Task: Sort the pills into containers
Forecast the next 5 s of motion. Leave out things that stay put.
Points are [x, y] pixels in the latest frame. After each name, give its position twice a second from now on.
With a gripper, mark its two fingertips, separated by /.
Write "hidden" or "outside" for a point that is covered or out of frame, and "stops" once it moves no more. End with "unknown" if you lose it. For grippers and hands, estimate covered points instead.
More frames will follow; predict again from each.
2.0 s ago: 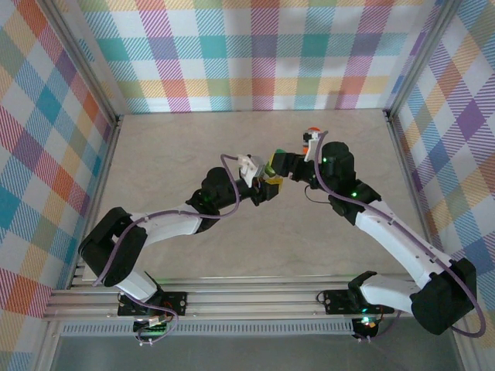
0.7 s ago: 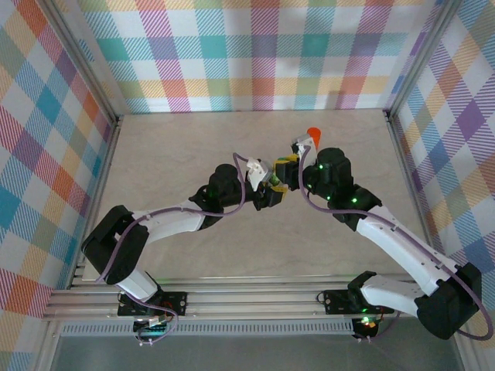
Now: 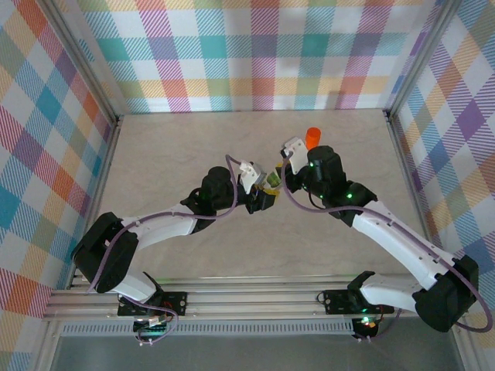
white pill bottle with green cap: [275, 177] [273, 177] [271, 176] [270, 176] [269, 176] [268, 175] [262, 172] [261, 170] [263, 169] [270, 177] [275, 184]
robot's left gripper: [271, 183]/[278, 193] [269, 187]/[276, 197] [267, 179]/[275, 190] [266, 173]/[279, 192] [271, 178]/[278, 190] [268, 176]/[276, 187] [263, 174]/[272, 184] [264, 175]/[273, 185] [267, 174]/[274, 184] [272, 181]/[278, 193] [276, 192]/[280, 204]
robot's right gripper: [281, 164]/[285, 160] [278, 152]/[298, 150] [265, 166]/[275, 168] [264, 164]/[272, 166] [266, 163]/[273, 165] [266, 162]/[277, 165] [264, 159]/[274, 162] [265, 160]/[269, 160] [265, 159]/[270, 157] [275, 165]/[282, 160] [282, 156]/[295, 149]

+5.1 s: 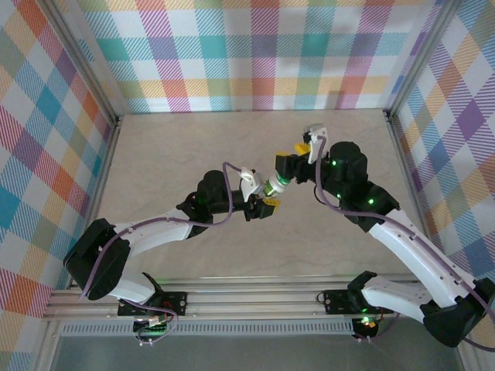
white pill bottle with green cap: [275, 184] [268, 180] [267, 179] [272, 180] [277, 180] [280, 177] [278, 173] [274, 169] [275, 171] [277, 174] [278, 174]
robot's left gripper: [276, 191]/[280, 203] [275, 180]/[279, 193] [276, 183]/[279, 196] [280, 184]/[283, 197] [284, 185]/[287, 197] [285, 182]/[289, 193] [281, 178]/[286, 189] [279, 177]/[282, 189] [281, 175]/[285, 187] [282, 170]/[290, 185] [281, 170]/[290, 188]
robot's right gripper: [277, 154]/[295, 147] [264, 164]/[275, 161] [260, 163]/[265, 159] [268, 162]/[275, 157] [275, 162]/[284, 158] [283, 157]/[288, 154] [284, 147]/[305, 140] [270, 157]/[278, 156] [274, 154]/[278, 153] [277, 157]/[283, 157] [279, 156]/[286, 156]

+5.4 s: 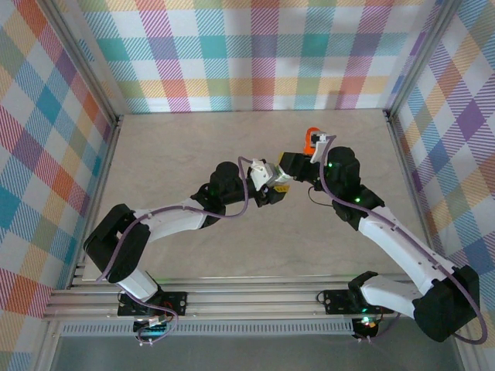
robot's left gripper: [282, 173]/[289, 187] [283, 175]/[289, 187] [282, 174]/[289, 185] [277, 185]/[284, 195] [271, 177]/[278, 187] [272, 177]/[279, 186] [273, 179]/[280, 189] [279, 179]/[284, 190] [278, 178]/[284, 189] [276, 185]/[281, 196] [272, 187]/[278, 197]
robot's right gripper: [280, 155]/[287, 155] [281, 155]/[289, 154] [280, 152]/[291, 148] [283, 148]/[300, 143] [279, 160]/[294, 164] [270, 159]/[278, 162] [275, 160]/[277, 160] [275, 160]/[280, 159] [276, 160]/[283, 157] [279, 162]/[283, 159] [280, 154]/[298, 156]

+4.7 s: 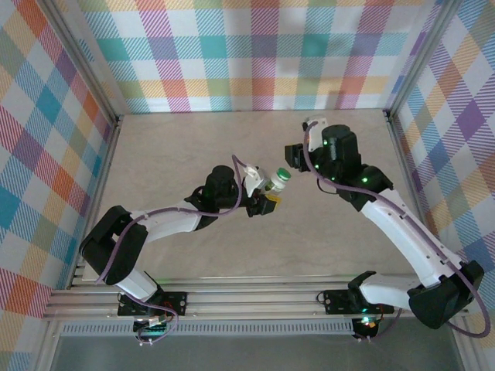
white pill bottle with green cap: [277, 182] [274, 179] [273, 179] [276, 181] [278, 182] [280, 180] [276, 179] [265, 173] [262, 172] [259, 174] [255, 177]
robot's left gripper: [275, 190]/[280, 200] [271, 183]/[277, 193] [272, 184]/[278, 194] [275, 185]/[280, 195] [278, 188]/[283, 199] [279, 187]/[284, 197] [274, 185]/[280, 195] [260, 177]/[267, 188] [261, 179]/[268, 190] [260, 180]/[267, 191] [255, 182]/[263, 191]
robot's right gripper: [287, 147]/[301, 144] [273, 163]/[288, 167] [269, 161]/[278, 165] [274, 160]/[280, 162] [281, 162]/[290, 162] [284, 159]/[292, 157] [287, 144]/[302, 143] [285, 158]/[301, 159] [273, 153]/[287, 154] [257, 165]/[272, 164] [253, 166]/[269, 163]

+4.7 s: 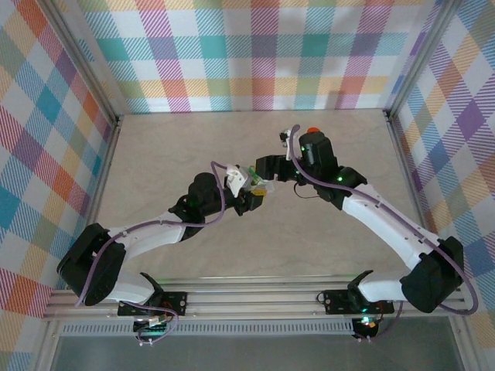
white pill bottle with green cap: [257, 175] [254, 178] [252, 181] [252, 184] [253, 186] [253, 188] [253, 186] [253, 184] [250, 185] [247, 184] [246, 184]
robot's left gripper: [259, 182]/[266, 191] [255, 182]/[263, 192] [251, 185]/[259, 195] [247, 188]/[255, 198] [242, 196]/[251, 205] [240, 196]/[248, 205] [240, 194]/[247, 203] [239, 192]/[245, 201] [237, 193]/[243, 202] [233, 190]/[238, 199] [229, 189]/[233, 199]
robot's right gripper: [255, 165]/[270, 163] [254, 166]/[270, 163] [255, 166]/[273, 161] [272, 162]/[292, 156] [284, 185]/[304, 178] [286, 196]/[305, 188] stops

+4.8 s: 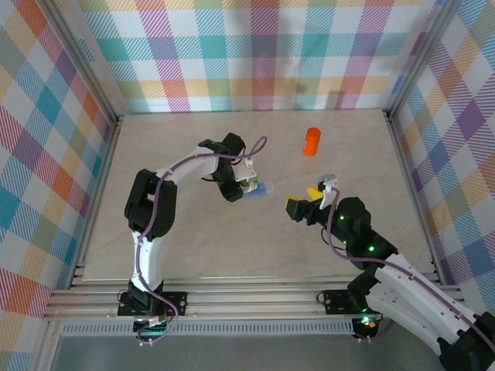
clear and blue pill organizer: [258, 185] [257, 185] [256, 185] [251, 185] [249, 185] [249, 185] [248, 184] [247, 184] [245, 184] hidden hidden
robot's left gripper: [230, 188]/[235, 197] [230, 187]/[234, 197] [231, 185]/[233, 196] [227, 180]/[228, 192] [224, 177]/[225, 189] [224, 175]/[224, 187] [223, 177]/[224, 189] [221, 176]/[221, 188] [222, 173]/[221, 185] stops

